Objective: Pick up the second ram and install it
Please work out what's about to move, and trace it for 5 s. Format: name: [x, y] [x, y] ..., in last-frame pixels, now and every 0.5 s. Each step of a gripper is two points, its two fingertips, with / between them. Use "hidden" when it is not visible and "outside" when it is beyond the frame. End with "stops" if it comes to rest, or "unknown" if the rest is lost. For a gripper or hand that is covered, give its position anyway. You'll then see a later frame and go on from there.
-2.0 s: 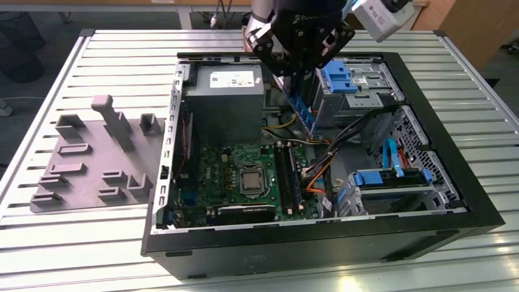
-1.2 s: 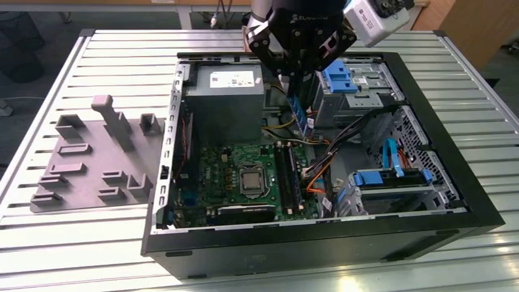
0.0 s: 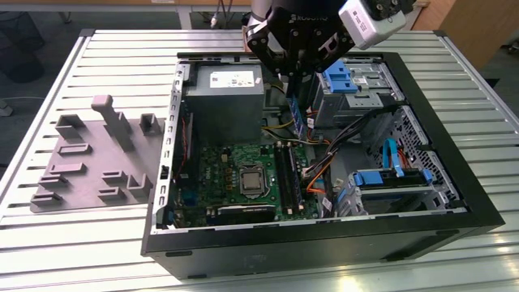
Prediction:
blue RAM stick: [294, 108] [294, 108] [294, 110] [294, 114] [294, 118] [294, 121] [294, 122] [294, 125] [294, 129] [293, 133] [293, 133]
gripper: [292, 101]/[289, 101] [292, 101]/[289, 101] [292, 102]/[289, 102] [292, 106]/[289, 106] [291, 110]/[288, 111] [291, 114]/[288, 115] [291, 115]/[288, 115] [291, 116]/[288, 117] [291, 122]/[289, 122] [291, 126]/[288, 126] [291, 126]/[288, 126]

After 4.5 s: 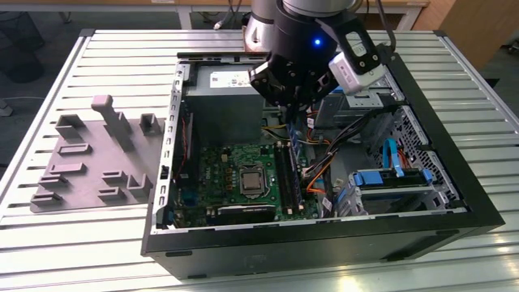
blue RAM stick: [293, 133] [293, 133] [293, 134] [292, 136] [292, 139] [291, 143] [290, 148] [289, 152] [289, 155] [289, 157] [288, 160]
gripper: [291, 126]/[288, 126] [291, 126]/[288, 126] [291, 126]/[288, 127] [291, 127]/[288, 127] [290, 131]/[288, 131] [290, 134]/[287, 135] [289, 139]/[287, 139] [289, 142]/[287, 143] [289, 143]/[287, 143] [288, 145]/[285, 145] [287, 149]/[285, 149]

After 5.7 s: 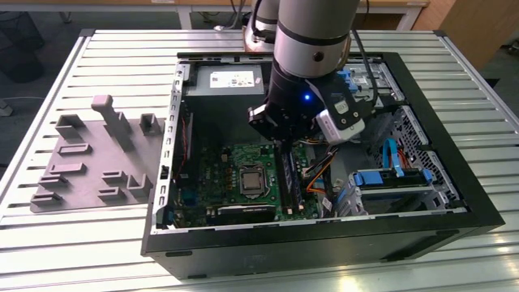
gripper: [287, 156]/[285, 156] [287, 157]/[285, 157] [287, 158]/[285, 158] [288, 161]/[285, 161] [288, 161]/[285, 161] [288, 161]/[285, 162] [288, 161]/[285, 162] [287, 163]/[285, 163] stops

